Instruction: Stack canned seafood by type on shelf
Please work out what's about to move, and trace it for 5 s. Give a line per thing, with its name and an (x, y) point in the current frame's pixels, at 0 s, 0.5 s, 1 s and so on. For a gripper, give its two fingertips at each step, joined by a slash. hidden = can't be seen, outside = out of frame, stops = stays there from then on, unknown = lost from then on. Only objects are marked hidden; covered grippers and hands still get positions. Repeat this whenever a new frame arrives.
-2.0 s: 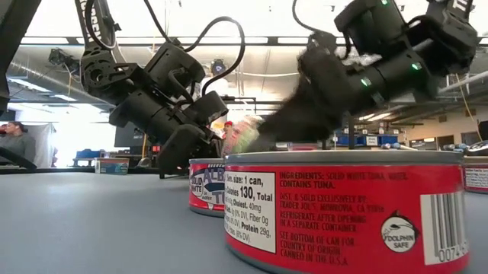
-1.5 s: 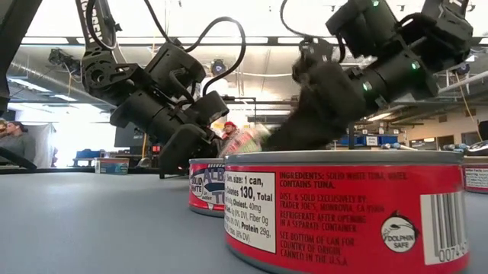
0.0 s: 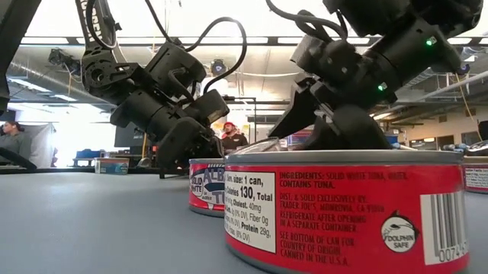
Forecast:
red tuna can with dolphin logo: (345, 217) (345, 217) (345, 217) (345, 217) (345, 217) (345, 217) (347, 218) (347, 218) (358, 221) (369, 225) (374, 227)
robot's left gripper: (244, 185)/(244, 185) (244, 185)/(244, 185) (244, 185)/(244, 185) (243, 185)/(243, 185) (244, 184)/(244, 184) (246, 180)/(246, 180) (236, 167)/(236, 167) (217, 159)/(217, 159) (203, 170)/(203, 170) (203, 180)/(203, 180) (210, 170)/(210, 170)
robot's right gripper: (280, 166)/(271, 138) (281, 162)/(265, 124) (276, 150)/(267, 132) (274, 148)/(270, 140) (264, 138)/(262, 134) (272, 154)/(271, 153) (275, 156)/(274, 155) (279, 162)/(276, 164) (290, 171)/(287, 173) (271, 155)/(270, 156) (264, 144)/(264, 150)

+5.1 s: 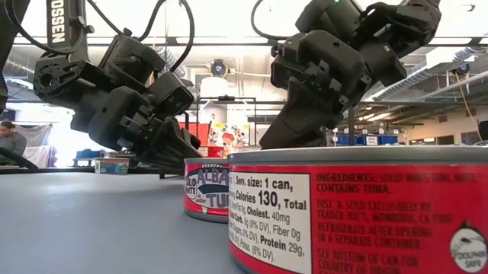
green-labeled tuna can: (252, 161) (252, 161) (252, 161) (252, 161) (252, 161) (252, 161) (252, 161) (255, 161) (267, 148) (271, 144) (276, 153)
robot's left gripper: (210, 170)/(210, 170) (211, 170)/(211, 170) (211, 173)/(211, 173) (212, 174)/(212, 174) (215, 173)/(215, 173) (215, 173)/(215, 173) (214, 174)/(214, 174) (215, 172)/(215, 172) (225, 148)/(225, 148) (219, 95)/(219, 94) (217, 94)/(217, 94)
robot's right gripper: (264, 144)/(264, 153) (264, 149)/(267, 160) (262, 165)/(266, 171) (273, 158)/(273, 158) (281, 134)/(281, 135) (303, 150)/(296, 148) (299, 176)/(295, 172) (281, 152)/(280, 152) (264, 119)/(264, 119) (268, 104)/(268, 104) (271, 122)/(271, 122)

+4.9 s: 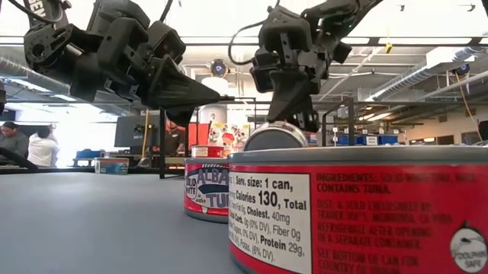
green-labeled tuna can: (276, 152) (275, 154) (270, 155) (262, 155) (266, 155) (271, 155) (273, 154) (271, 150) (263, 144) (256, 138) (250, 134)
robot's right gripper: (272, 119)/(272, 119) (269, 127)/(269, 127) (267, 127)/(271, 137) (260, 109)/(269, 127) (269, 111)/(282, 122) (267, 126)/(282, 136) (278, 143)/(287, 147) (277, 137)/(279, 138) (260, 104)/(261, 99) (253, 115)/(251, 107) (255, 134)/(254, 125)

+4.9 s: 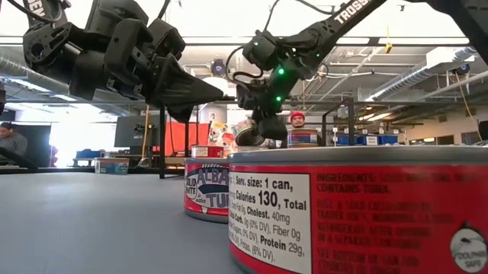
green-labeled tuna can: (250, 133) (251, 137) (252, 140) stops
red albacore tuna can: (242, 190) (242, 190) (242, 190) (242, 190) (242, 190) (242, 190) (242, 190) (242, 190) (242, 190) (239, 188) (228, 185)
robot's left gripper: (221, 93)/(221, 93) (221, 94)/(220, 94) (220, 95)/(219, 95) (219, 95)/(219, 95) (217, 89)/(217, 89) (211, 90)/(208, 85) (212, 115)/(204, 96) (223, 124)/(220, 96) (230, 147)/(229, 121) (227, 187)/(229, 163) (229, 172)/(229, 169)
robot's right gripper: (254, 134)/(252, 126) (258, 141)/(255, 125) (263, 145)/(261, 129) (262, 143)/(260, 129) (267, 113)/(267, 101) (261, 104)/(261, 104) (283, 98)/(284, 98) stops

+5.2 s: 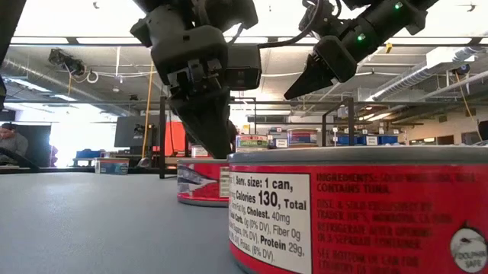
red albacore tuna can: (222, 183) (211, 180) (211, 180) (212, 178) (212, 176) (213, 175) (213, 174) (213, 174) (214, 172) (214, 167) (215, 161)
robot's left gripper: (228, 168)/(228, 168) (217, 144)/(217, 144) (217, 140)/(217, 140) (215, 161)/(215, 161) (213, 162)/(213, 162) (220, 161)/(220, 161) (225, 120)/(225, 120) (193, 107)/(192, 107) stops
robot's right gripper: (287, 97)/(287, 97) (287, 98)/(287, 98) (283, 93)/(283, 93) (285, 89)/(285, 89) (287, 90)/(287, 91) (277, 73)/(277, 75) (257, 70)/(257, 72) (235, 131)/(234, 130) (237, 168)/(233, 162) (240, 168)/(239, 168) (222, 128)/(222, 129)

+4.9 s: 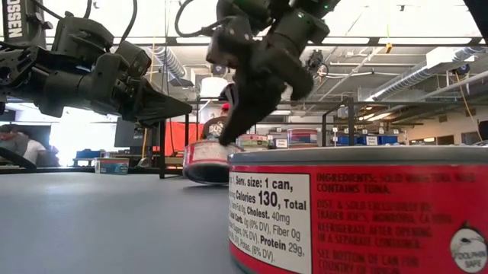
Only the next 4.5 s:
red albacore tuna can: (214, 162) (220, 158) (226, 153) stops
robot's left gripper: (191, 109)/(191, 109) (191, 109)/(190, 109) (190, 109)/(190, 109) (191, 109)/(190, 109) (185, 102)/(181, 99) (215, 124)/(207, 121) (221, 126)/(212, 123) (220, 129)/(212, 126) (223, 140)/(216, 140) (229, 139)/(224, 139)
robot's right gripper: (226, 140)/(226, 140) (224, 112)/(224, 112) (231, 121)/(231, 123) (230, 119)/(232, 131) (231, 121)/(233, 138) (230, 122)/(233, 139) (229, 122)/(231, 138) stops

